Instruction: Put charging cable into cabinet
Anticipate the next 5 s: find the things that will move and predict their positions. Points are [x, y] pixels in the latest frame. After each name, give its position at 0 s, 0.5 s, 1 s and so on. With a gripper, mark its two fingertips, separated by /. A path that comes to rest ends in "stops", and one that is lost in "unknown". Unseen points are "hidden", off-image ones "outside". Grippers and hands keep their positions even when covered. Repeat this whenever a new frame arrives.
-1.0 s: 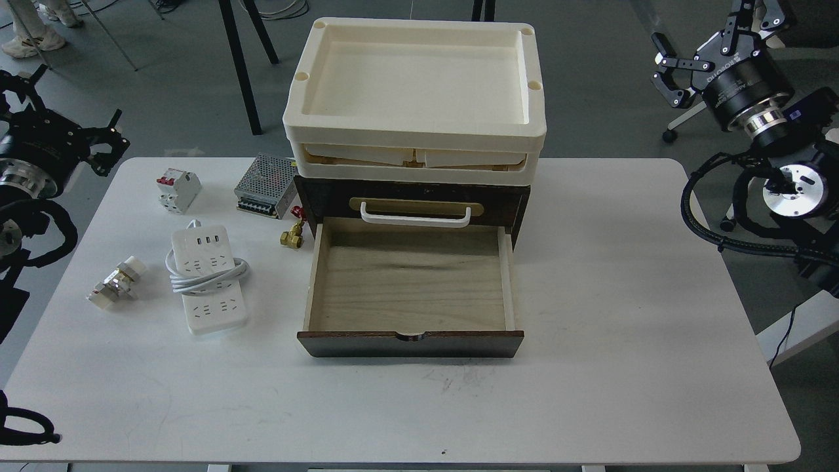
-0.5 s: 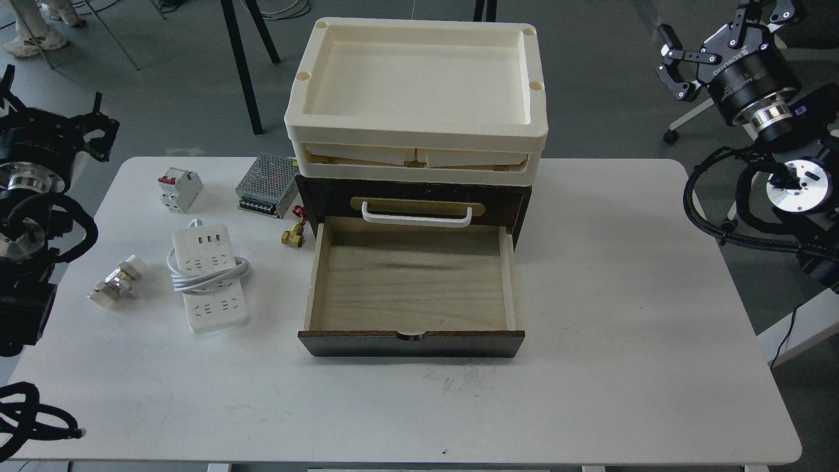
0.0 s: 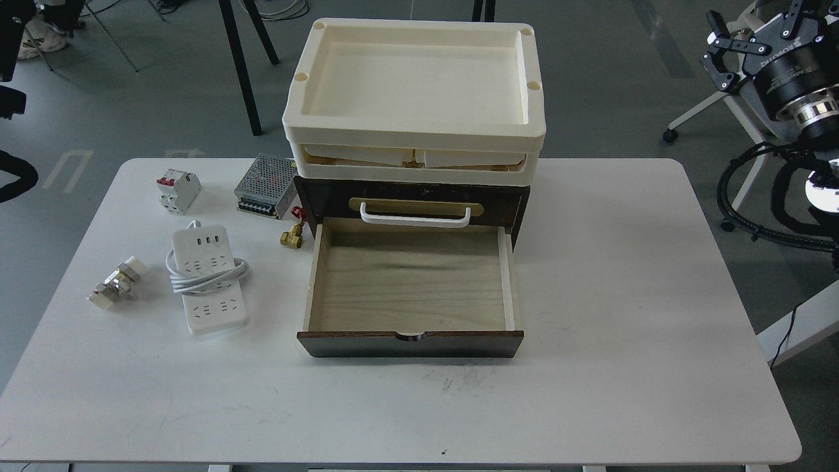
white power strip with coiled cable: [208, 278] [208, 278] [208, 278] [208, 278] [208, 278] [210, 278] [215, 282] [252, 274] [319, 283] [391, 277] [397, 287]
robot's left gripper: outside outside [252, 280]/[217, 242] [257, 273]/[220, 248] [244, 275]/[213, 257] [233, 277]/[213, 265] [225, 272]/[224, 272] [220, 247]/[220, 247] [332, 242]/[332, 242] [382, 238]/[382, 238] [386, 257]/[386, 257]
robot's right gripper: outside/[717, 12] outside/[736, 42] [830, 2]/[752, 59] [828, 20]/[752, 74] [825, 26]/[751, 80] [822, 40]/[749, 92] [824, 44]/[752, 96] [827, 48]/[755, 100] [829, 48]/[757, 100] outside/[766, 102] outside/[766, 103]

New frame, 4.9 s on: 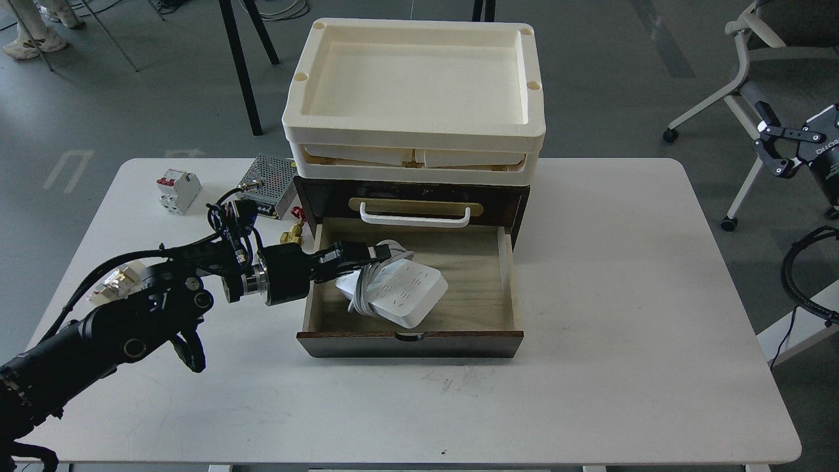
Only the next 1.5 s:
white power strip with coiled cable: [395, 287] [407, 285] [425, 293] [433, 298]
robot's left gripper: [385, 254]/[385, 254] [405, 247]/[400, 254] [398, 227]/[384, 256] [210, 116]/[231, 163]
robot's right gripper: outside/[766, 103] [838, 53]/[766, 104] outside/[768, 106] outside/[772, 84]

